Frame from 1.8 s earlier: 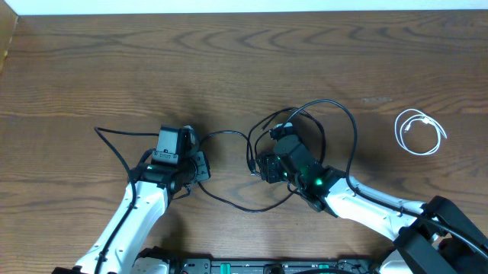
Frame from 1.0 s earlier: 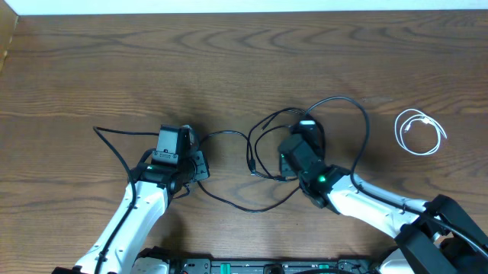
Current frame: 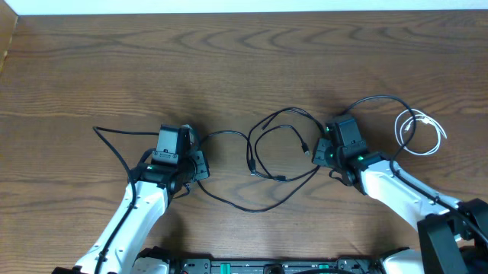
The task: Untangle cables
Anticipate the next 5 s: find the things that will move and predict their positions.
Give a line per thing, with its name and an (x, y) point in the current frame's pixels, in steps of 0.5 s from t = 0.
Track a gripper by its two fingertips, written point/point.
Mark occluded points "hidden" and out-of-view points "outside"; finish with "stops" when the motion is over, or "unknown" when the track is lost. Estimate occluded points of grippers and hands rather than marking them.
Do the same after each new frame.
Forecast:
long black cable: (258, 158) (257, 159) (256, 159) (255, 159) (255, 159) (250, 160) (236, 167) (222, 173) stops
coiled black cable: (284, 145) (284, 145) (284, 145) (282, 144) (281, 144) (276, 144) (262, 148) (252, 152) stops
robot's left gripper: (196, 165)/(209, 162) (196, 165)/(210, 162) (195, 165)/(210, 162) (195, 165)/(210, 162) (195, 165)/(210, 162) (195, 165)/(210, 162) (196, 165)/(210, 162) (221, 168)/(235, 170) (243, 179)/(254, 185) (258, 174)/(267, 182) (267, 182)/(273, 189)
robot's right gripper: (316, 148)/(325, 150) (315, 150)/(320, 151) (316, 150)/(321, 152) (316, 146)/(318, 147) (313, 148)/(315, 149) (309, 150)/(309, 150) (284, 151)/(284, 151) (268, 151)/(268, 151) (261, 141)/(261, 141) (257, 143)/(257, 143) (256, 138)/(256, 138)

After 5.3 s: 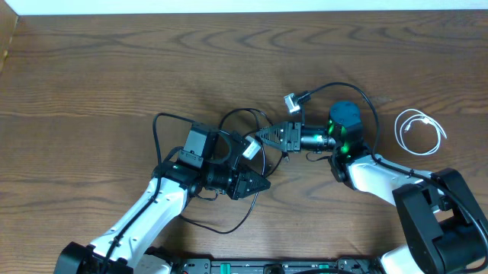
long black cable: (221, 172) (223, 172) (227, 159) (228, 145) (220, 147) (212, 149) stops
coiled black cable: (252, 148) (256, 150) (267, 153) (269, 153) stops
robot's left gripper: (269, 185)/(271, 186) (271, 185)/(271, 185) (265, 140)/(265, 141) (213, 128)/(213, 130) (209, 103)/(209, 104) (211, 102)/(211, 102) stops
robot's right gripper: (256, 136)/(256, 136) (262, 142)/(274, 145) (271, 147)/(291, 150) (271, 142)/(297, 144) (244, 175)/(248, 153) (224, 211)/(219, 182) (207, 213)/(203, 180) (201, 220)/(197, 187) (198, 225)/(193, 196) (194, 225)/(192, 199) (191, 221)/(191, 221)

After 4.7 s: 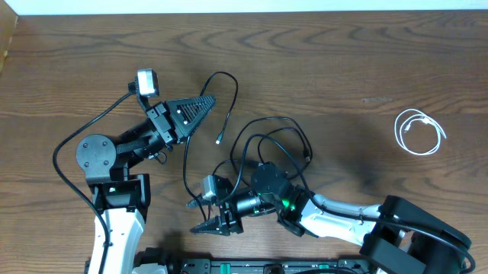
long black cable: (212, 149) (212, 150) (215, 151) (223, 152) (217, 154) (212, 156) (213, 144) (244, 78) (305, 77) (374, 93) (431, 109)
robot's left gripper: (213, 102)/(213, 102) (216, 109)/(216, 108) (221, 121)/(221, 121) (224, 143)/(225, 143) (219, 150)/(220, 150) (197, 168)/(206, 162) (179, 182)/(201, 170) (174, 182)/(200, 171) stops
robot's right gripper: (192, 229)/(189, 209) (192, 216)/(192, 216) (200, 206)/(200, 206) (218, 177)/(218, 177) (221, 162)/(221, 162) (220, 160)/(220, 160) (226, 103)/(226, 103) (247, 62)/(247, 62) (329, 22)/(329, 22) (406, 39)/(406, 39) (465, 91)/(465, 91)

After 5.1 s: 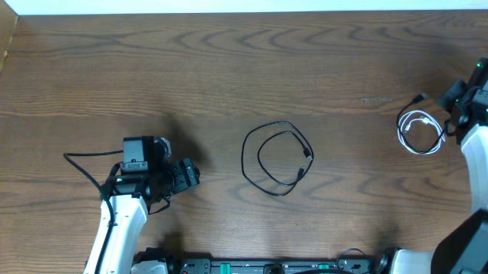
long black cable: (433, 113) (413, 100) (402, 91) (407, 88) (414, 88) (419, 88) stops
coiled black cable: (278, 158) (278, 158) (278, 158) (278, 158) (278, 158) (278, 158) (278, 158) (277, 158) (276, 159) (274, 160) (257, 167)
robot's right gripper: (466, 100)/(466, 100) (434, 86)/(434, 86) (381, 79)/(381, 79) (402, 88)/(402, 88) (398, 86)/(434, 98) (404, 88)/(443, 101) (336, 96)/(355, 93) (311, 130)/(320, 128) (283, 144)/(311, 138) (261, 159)/(285, 152) (229, 178)/(254, 168)

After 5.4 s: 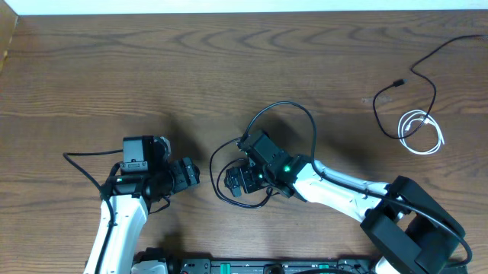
robot's left gripper: (173, 181)/(200, 170) (173, 181)/(200, 170) (173, 181)/(200, 170) (173, 181)/(200, 170) (173, 181)/(200, 170) (173, 181)/(200, 170) (173, 181)/(200, 170) (177, 166)/(195, 160) stops

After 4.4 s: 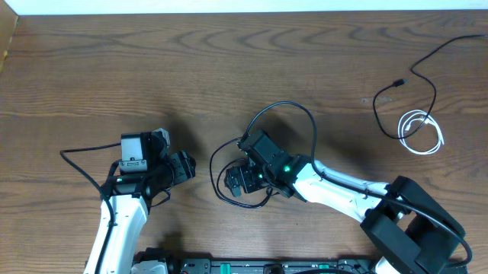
robot's right gripper: (225, 182)/(255, 173) (224, 180)/(253, 171) (248, 172)/(263, 169) (259, 164)/(269, 163) (242, 183)/(255, 179) (243, 183)/(251, 180) (246, 181)/(251, 179) (248, 178)/(248, 178) (260, 173)/(260, 173) (261, 174)/(282, 168) (252, 182)/(276, 177)

